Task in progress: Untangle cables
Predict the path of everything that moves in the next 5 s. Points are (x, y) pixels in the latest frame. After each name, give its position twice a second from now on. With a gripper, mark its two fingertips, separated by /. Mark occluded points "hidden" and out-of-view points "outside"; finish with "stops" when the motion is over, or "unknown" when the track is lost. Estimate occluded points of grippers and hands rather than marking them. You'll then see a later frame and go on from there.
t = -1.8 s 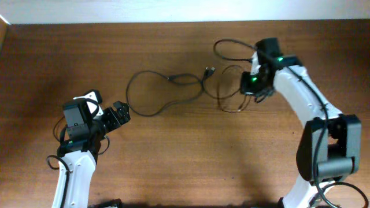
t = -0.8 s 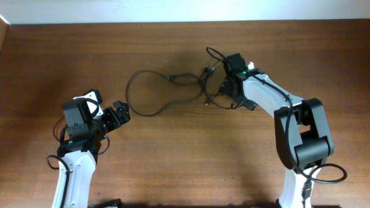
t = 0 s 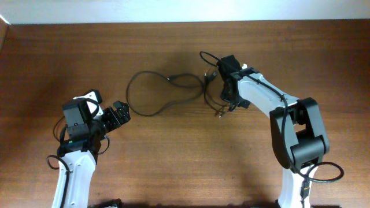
thick black cable: (168, 92) (201, 97) stops
medium black USB cable: (219, 97) (294, 92) (268, 77) (160, 71) (166, 85) (200, 75) (207, 84) (218, 93) (223, 97) (221, 98) (218, 100)
robot's left gripper: (106, 118)/(127, 106) (106, 118)/(127, 106) (105, 114)/(126, 103) (26, 119)/(51, 96) (94, 98)/(112, 86) (149, 85)/(168, 75) (148, 85)/(167, 75) (148, 88)/(167, 77) (224, 77)/(247, 82) (242, 102)/(264, 104) (239, 113)/(253, 111)
robot's right gripper: (238, 100)/(238, 100) (342, 98)/(342, 98) (264, 29)/(264, 29) (140, 46)/(140, 46) (191, 41)/(215, 39) (209, 56)/(232, 61) (223, 119)/(249, 116) (224, 142)/(251, 139) (293, 93)/(326, 106) stops

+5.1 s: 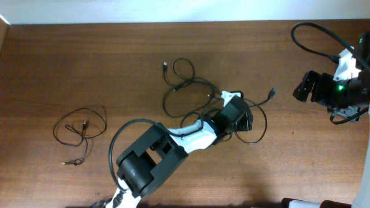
medium black USB cable: (217, 100) (206, 101) (198, 102) (198, 102) (198, 102) (207, 102) (166, 72) (51, 75) (87, 75) (39, 65) (35, 65)
robot's left gripper: (239, 118)/(253, 117) (212, 125)/(212, 125) (188, 115)/(209, 113) (191, 115)/(218, 113) (214, 102)/(236, 103) (230, 113)/(230, 113) (171, 33)/(171, 33) (7, 9)/(7, 9) (70, 34)/(70, 34) outside (82, 49)/(84, 48)
robot's right gripper: (294, 93)/(327, 107) (292, 99)/(325, 111) (282, 117)/(313, 130) stops

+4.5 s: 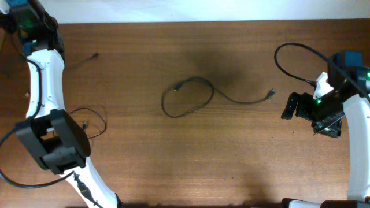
thick black cable: (203, 96) (203, 96) (203, 96) (203, 96) (203, 96) (203, 96) (203, 96) (203, 96) (203, 96) (160, 94) (148, 97)
medium black USB cable: (39, 65) (35, 65) (30, 65) (54, 56) (92, 51) (90, 62) (86, 61) stops
robot's left gripper: outside (82, 49)/(84, 48) (6, 41)/(6, 41) outside (74, 45)/(74, 45) (51, 89)/(74, 73) (192, 63)/(216, 54) (209, 85)/(224, 74) (208, 93)/(218, 86) (165, 81)/(165, 81) (150, 94)/(158, 84)

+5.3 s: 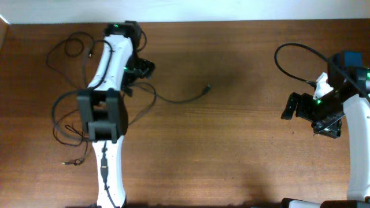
thick black cable: (145, 101) (145, 101) (145, 101) (145, 101) (145, 101) (145, 101) (145, 101) (145, 101) (145, 101) (120, 106) (120, 106)
thin black coiled cable: (80, 133) (80, 133) (80, 133) (79, 133) (74, 137) (63, 145) (56, 150) (52, 153) stops
robot's left gripper: (133, 97)/(149, 79) (114, 110)/(114, 110) (109, 156)/(109, 156) (63, 150)/(63, 150) (90, 116)/(90, 116) (76, 148)/(76, 148) (65, 123)/(65, 123) (190, 73)/(190, 73) (184, 98)/(184, 98) (139, 115)/(139, 115) (114, 84)/(143, 72)

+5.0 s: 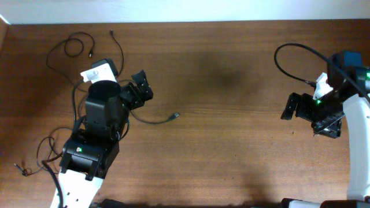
robot's left gripper: (114, 84)/(143, 72) (111, 84)/(141, 72) (111, 84)/(141, 72) (111, 85)/(141, 72) (111, 85)/(141, 72) (111, 85)/(141, 72) (111, 85)/(141, 72) (111, 85)/(140, 73) (98, 134)/(125, 125) (104, 126)/(135, 127) (108, 125)/(139, 129)
robot's right gripper: (282, 117)/(313, 130) (282, 117)/(313, 130) (264, 96)/(295, 99) (260, 123)/(289, 119) (258, 124)/(286, 120) (262, 123)/(294, 114) (260, 127)/(290, 123) stops

